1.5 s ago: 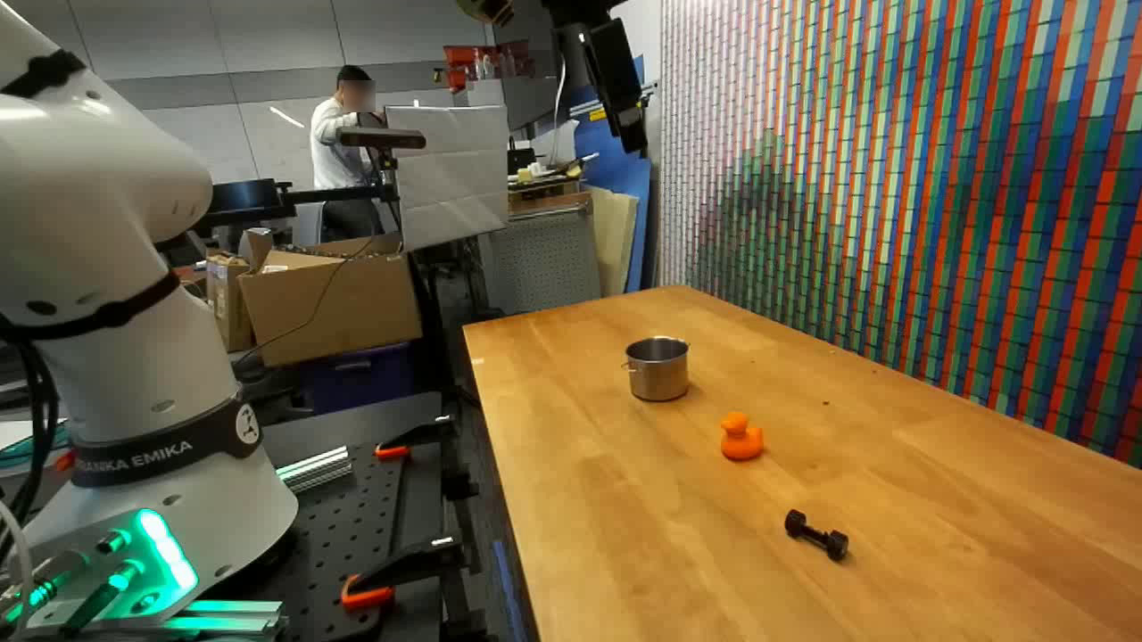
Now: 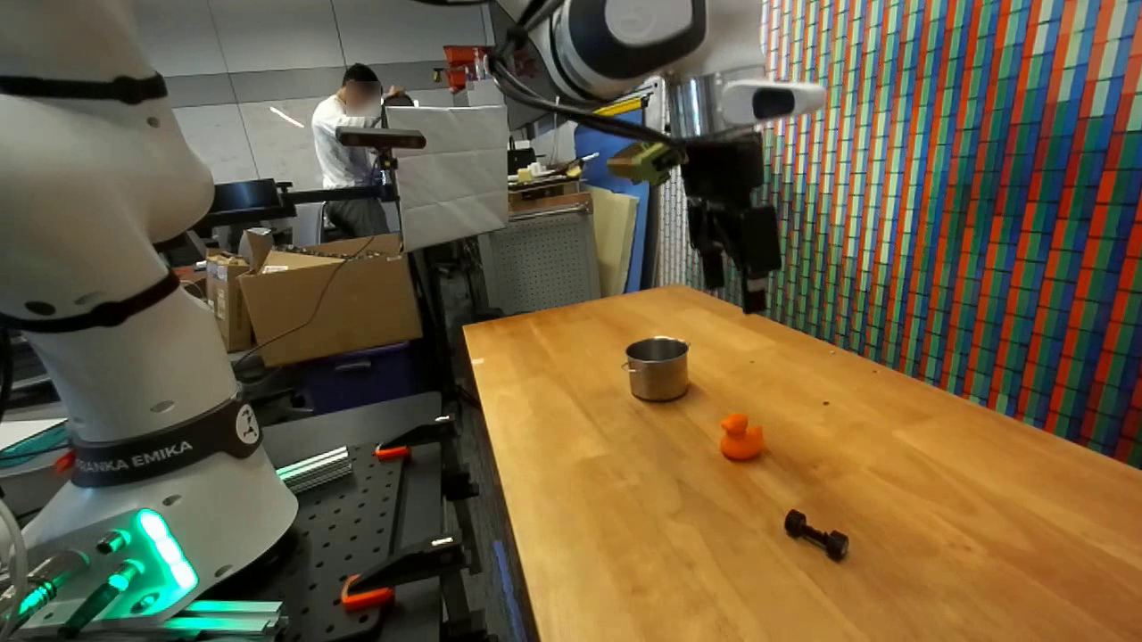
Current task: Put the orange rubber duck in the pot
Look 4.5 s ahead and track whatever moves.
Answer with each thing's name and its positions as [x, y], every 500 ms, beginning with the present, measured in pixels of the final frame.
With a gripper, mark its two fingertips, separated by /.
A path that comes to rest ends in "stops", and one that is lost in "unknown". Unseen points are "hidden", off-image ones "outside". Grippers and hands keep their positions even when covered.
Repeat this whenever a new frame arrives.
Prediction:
orange rubber duck: [740, 437] [740, 437] [740, 437] [739, 415] [737, 389] [733, 366] [699, 367] [666, 369] hidden hidden
gripper: [754, 312]/[717, 291] [769, 436]/[729, 400] [755, 432]/[719, 397] [764, 474]/[734, 440] [772, 468]/[755, 449] [752, 384]/[739, 368] [685, 353]/[678, 338] [657, 356]/[652, 340] [687, 350]/[672, 318] [712, 313]/[686, 287]

